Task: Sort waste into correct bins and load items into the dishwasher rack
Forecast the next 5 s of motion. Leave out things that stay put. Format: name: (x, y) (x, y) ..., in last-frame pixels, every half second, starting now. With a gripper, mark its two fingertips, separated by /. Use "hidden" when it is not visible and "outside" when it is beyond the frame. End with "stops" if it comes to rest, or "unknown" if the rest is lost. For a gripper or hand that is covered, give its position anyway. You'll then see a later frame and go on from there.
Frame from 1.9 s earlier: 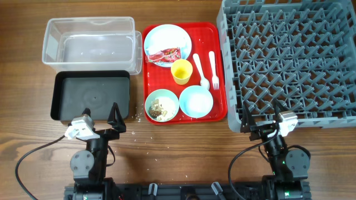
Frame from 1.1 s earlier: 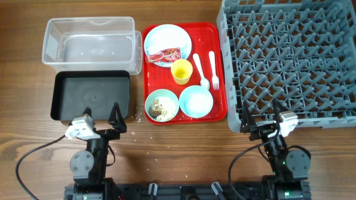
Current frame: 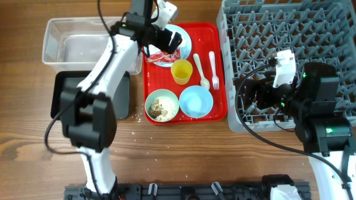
red wrapper: (164, 55) (162, 55) (139, 55) (117, 55) (109, 56) (112, 55) (112, 55) (112, 55) hidden hidden hidden
crumpled white napkin: (166, 42) (175, 42) (145, 44) (114, 47) (103, 47) (103, 47) (105, 48) (105, 48) (105, 48) hidden hidden
yellow cup: (182, 72) (182, 72) (182, 72) (182, 72) (182, 72) (182, 72) (182, 72) (181, 72) (189, 62) (194, 58) (195, 57)
robot's left gripper: (161, 28)/(181, 42) (168, 48)/(168, 48) (97, 11)/(97, 11) outside/(156, 4) (160, 39)/(168, 39) (142, 19)/(142, 19) (123, 36)/(149, 32) (174, 72)/(174, 72) (182, 64)/(182, 64) (190, 60)/(190, 60) (193, 60)/(193, 60)
robot's right gripper: (236, 82)/(264, 76) (236, 82)/(264, 76) (236, 81)/(264, 75) (235, 80)/(264, 74) (235, 80)/(263, 74) (235, 80)/(262, 75) (235, 79)/(262, 73) (235, 79)/(262, 73) (222, 79)/(243, 71) (206, 71)/(214, 57) (192, 66)/(195, 56)

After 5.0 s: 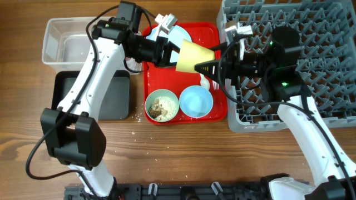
yellow cup: (195, 57) (249, 77) (251, 93) (248, 95) stops
light blue bowl: (196, 102) (196, 102) (196, 102) (196, 102) (194, 98) (252, 32) (248, 38) hidden (239, 45) stops
green bowl: (162, 106) (162, 106) (162, 106) (162, 106) (161, 106) (161, 106) (161, 106) (161, 106) (161, 106) (144, 95) (114, 84)
rice and food scraps: (162, 109) (162, 109) (162, 109) (162, 109) (161, 109) (161, 109) (161, 109) (161, 109) (161, 109) (146, 98) (109, 100)
robot's left gripper: (193, 60)/(193, 60) (166, 57)/(181, 59) (145, 56)/(165, 58) (142, 57)/(163, 56) (127, 58)/(152, 50) (127, 56)/(152, 48) (127, 56)/(152, 48) (127, 55)/(152, 47) (173, 99)/(186, 99) (174, 102)/(174, 102) (111, 78)/(111, 78)
robot's right gripper: (192, 66)/(195, 56) (247, 82)/(263, 87) (243, 104)/(270, 109) (213, 73)/(234, 73) (210, 97)/(210, 97) (276, 22)/(276, 22) (254, 23)/(258, 22) (208, 32)/(240, 21) (246, 44)/(279, 45) (246, 47)/(279, 48) (245, 49)/(278, 50)

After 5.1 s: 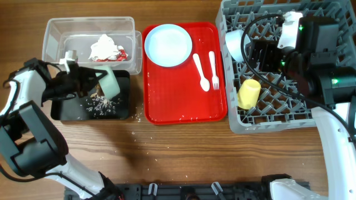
green bowl: (107, 82) (132, 86) (157, 89) (182, 92) hidden hidden hidden (248, 8) hidden (244, 11) (244, 11)
light blue plate: (168, 46) (168, 46) (168, 46) (168, 46) (168, 46) (168, 46) (168, 46) (168, 46) (168, 46) (168, 46) (162, 59)
robot's left gripper: (107, 73)/(107, 73) (97, 67)/(97, 67) (172, 74)/(172, 74) (159, 80)/(177, 80) (99, 68)/(122, 56) (98, 67)/(124, 54) stops
robot's right gripper: (245, 49)/(278, 50) (245, 52)/(277, 52) (240, 52)/(271, 52) (228, 57)/(255, 57) (197, 91)/(197, 91) (300, 51)/(300, 51) (274, 0)/(274, 0) (263, 8)/(274, 7) outside (183, 55)/(196, 61) (185, 66)/(185, 66)

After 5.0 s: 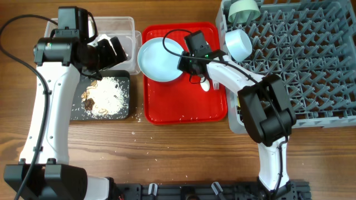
light blue plate: (162, 59) (206, 54) (249, 48) (275, 44) stops
white plastic spoon: (201, 73) (201, 73) (201, 73) (201, 73) (200, 75) (201, 87) (200, 91) (203, 87) (207, 88) (206, 102) (207, 96)
robot's right gripper: (185, 66)/(185, 66) (300, 6)/(300, 6) (283, 31)/(307, 23) (186, 67)/(207, 64) (200, 81)/(207, 81) (202, 93)/(207, 93) (205, 100)/(209, 100) (208, 90)/(209, 90) (264, 60)/(264, 60) (208, 103)/(220, 99) (207, 104)/(208, 103)

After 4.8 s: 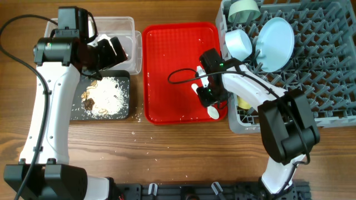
white plastic spoon: (206, 102) (209, 88) hidden hidden (270, 96) stops
white plastic fork: hidden hidden hidden (214, 72) (214, 72) (210, 75) hidden (299, 78) stops
robot's left gripper: (98, 68)/(125, 55) (98, 68)/(125, 55) (98, 68)/(125, 55) (98, 68)/(125, 55) (98, 68)/(125, 55) (98, 68)/(125, 55) (98, 68)/(125, 55) (98, 68)/(125, 55) (98, 68)/(125, 55) (98, 68)/(125, 55) (87, 49)/(117, 40)
robot's right gripper: (204, 105)/(213, 102) (211, 87)/(212, 86) (272, 57)/(290, 64) (204, 74)/(216, 74) (209, 79)/(221, 79) (209, 84)/(210, 84) (284, 63)/(293, 68) (268, 73)/(300, 84) (263, 90)/(293, 92) (259, 97)/(278, 102) (260, 96)/(277, 102)

